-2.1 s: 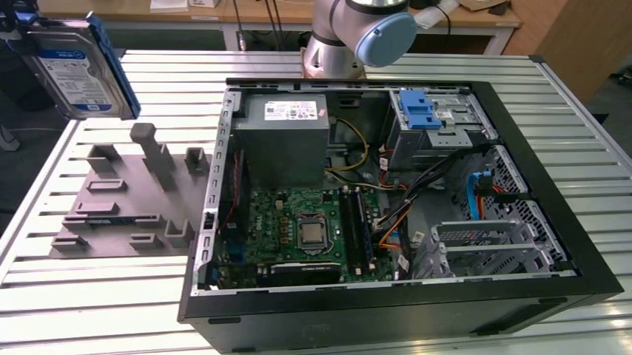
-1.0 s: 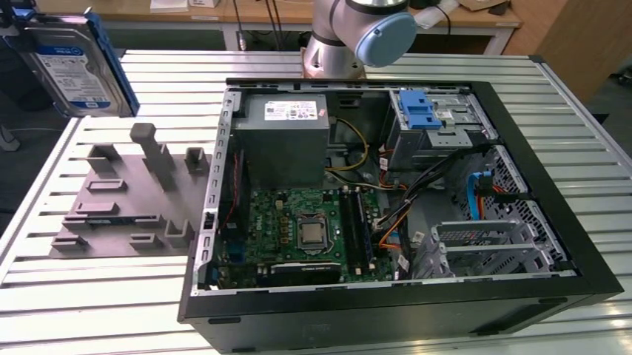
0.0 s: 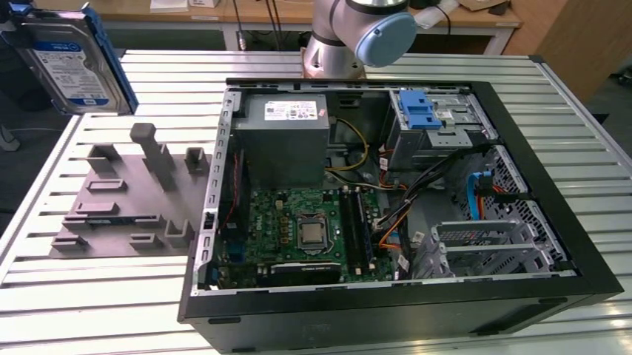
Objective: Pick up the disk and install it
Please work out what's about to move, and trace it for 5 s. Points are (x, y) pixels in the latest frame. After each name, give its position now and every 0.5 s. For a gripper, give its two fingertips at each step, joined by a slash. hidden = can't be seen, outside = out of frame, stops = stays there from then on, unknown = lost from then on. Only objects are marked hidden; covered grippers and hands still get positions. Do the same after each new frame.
hard disk in blue caddy: (75, 62) (74, 60) (74, 58) (73, 56) (72, 54) (70, 53) (69, 51) (68, 49) stops
gripper: (41, 37)/(30, 49) (39, 36)/(29, 47) (38, 34)/(27, 45) (37, 31)/(26, 42) (35, 29)/(24, 40) (34, 26)/(22, 38) (33, 25)/(21, 36) (32, 23)/(20, 34) stops

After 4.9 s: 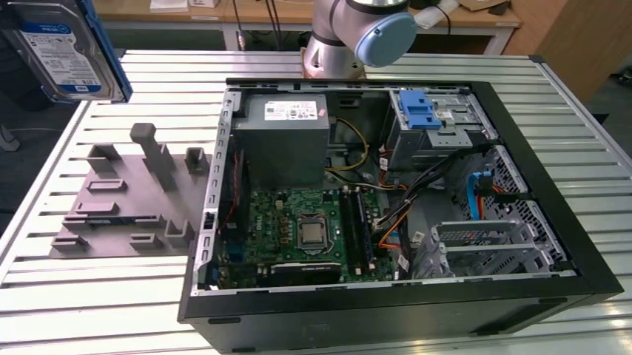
hard disk in blue caddy: (65, 45) (65, 44) (64, 42) (63, 41) (63, 41) (62, 38) (61, 36) (60, 34) (58, 31) (56, 27) (54, 24)
gripper: (29, 19)/(18, 30) (29, 18)/(17, 29) (27, 16)/(15, 27) (27, 15)/(15, 26) (27, 15)/(15, 26) (26, 13)/(14, 24) (24, 10)/(12, 21) (22, 7)/(10, 18) (20, 4)/(8, 15) outside/(4, 10) outside/(1, 6)

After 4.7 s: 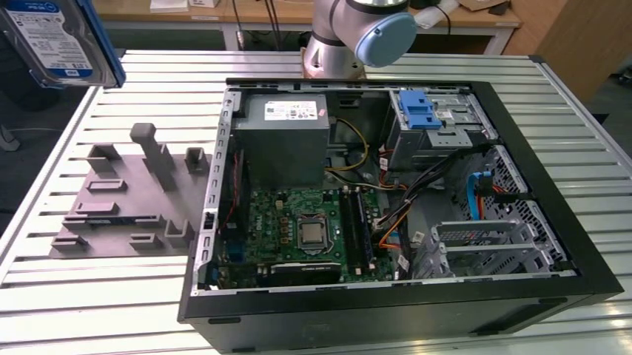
hard disk in blue caddy: (55, 26) (53, 22) (52, 19) (50, 17) (52, 17) (55, 17) (56, 16) (55, 12) stops
gripper: outside/(3, 8) outside/(0, 4) outside outside outside outside outside outside outside outside outside

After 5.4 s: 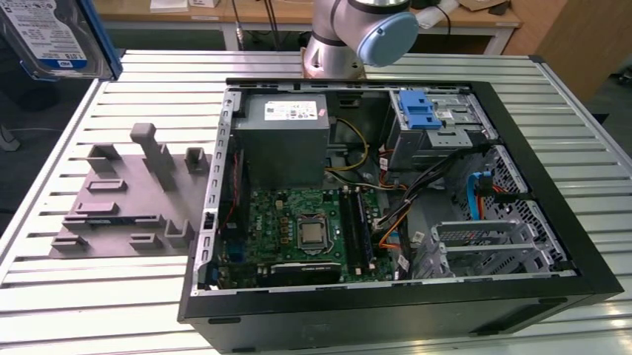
hard disk in blue caddy: (49, 14) (52, 14) (54, 14) (56, 14) (58, 14) (61, 14) (64, 14) (67, 14) (69, 14) stops

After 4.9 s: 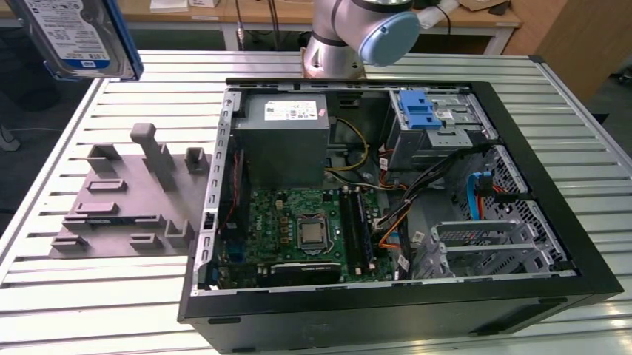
hard disk in blue caddy: (73, 14) (75, 14) (77, 14) (79, 14) (81, 14) (83, 14) (84, 14) (86, 14) (88, 14) stops

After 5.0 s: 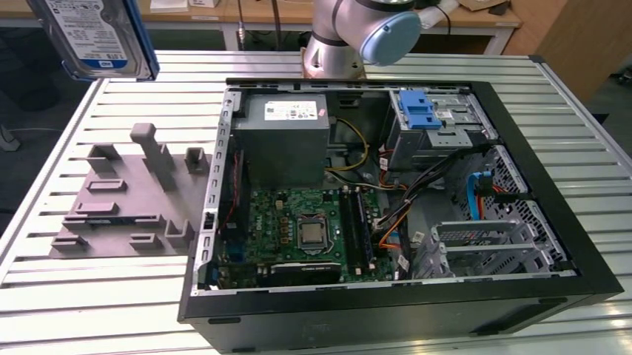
hard disk in blue caddy: (92, 14) (96, 14) (99, 14) (101, 14) (102, 14) (104, 14) (106, 14) (108, 14) stops

